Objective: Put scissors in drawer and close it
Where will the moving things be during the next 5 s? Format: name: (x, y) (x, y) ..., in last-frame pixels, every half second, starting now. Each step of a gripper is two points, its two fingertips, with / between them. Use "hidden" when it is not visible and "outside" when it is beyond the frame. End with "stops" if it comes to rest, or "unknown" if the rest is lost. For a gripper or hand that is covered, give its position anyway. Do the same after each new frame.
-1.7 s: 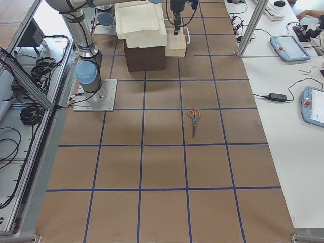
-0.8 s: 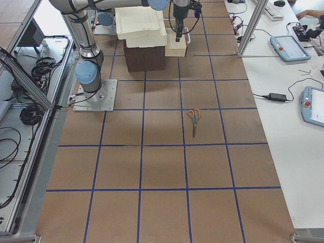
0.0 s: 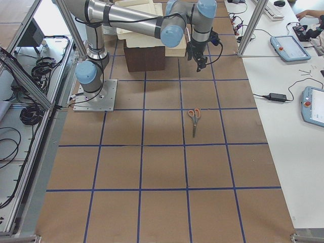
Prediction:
orange-handled scissors: (194, 121) (194, 121) (194, 121) (194, 121) (194, 121) (194, 121) (198, 114) (201, 95) (198, 60) (190, 34) (185, 27)
robot's left gripper: outside/(173, 2) outside/(173, 2) outside/(173, 2) outside/(173, 2) outside/(173, 2) outside/(173, 2) outside/(173, 2) outside/(173, 2) outside/(173, 2) outside outside
robot's right gripper: (190, 60)/(198, 71) (195, 89)/(209, 96) (192, 104)/(207, 106) (190, 116)/(205, 117) (189, 120)/(203, 121) (191, 121)/(199, 122) (195, 119)/(200, 119) (202, 96)/(208, 96) (199, 59)/(204, 59) (187, 35)/(192, 35) (179, 27)/(184, 27)

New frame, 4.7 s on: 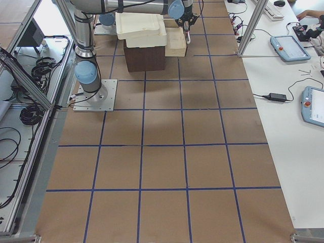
orange-handled scissors: (187, 26) (183, 28) (180, 30) (176, 32) (175, 34) (174, 37) stops
robot's left gripper: outside outside outside outside outside outside/(172, 1) outside outside/(174, 0) outside outside/(187, 4) (191, 11)/(192, 15)
robot's right gripper: (184, 30)/(189, 30) (177, 27)/(182, 27) (175, 29)/(179, 29) (174, 32)/(178, 32) (172, 34)/(177, 34) (171, 36)/(175, 36) (169, 36)/(177, 35) (173, 29)/(185, 29) (180, 27)/(193, 30) (180, 26)/(187, 35) (174, 27)/(177, 37)

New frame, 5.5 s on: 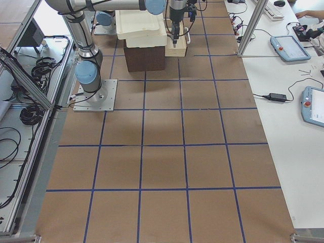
wooden drawer with white handle: (176, 38) (175, 38) (174, 37) (173, 37) (170, 37) (166, 37) (162, 37) (159, 37) (158, 37) stops
robot's left gripper: (189, 17)/(191, 22) (185, 20)/(188, 23) (181, 20)/(184, 23) (176, 18)/(179, 22) (172, 17)/(175, 22) (168, 16)/(172, 21) (164, 16)/(168, 21) (161, 15)/(165, 21) (160, 16)/(164, 21) (169, 13)/(173, 17) outside/(181, 3)

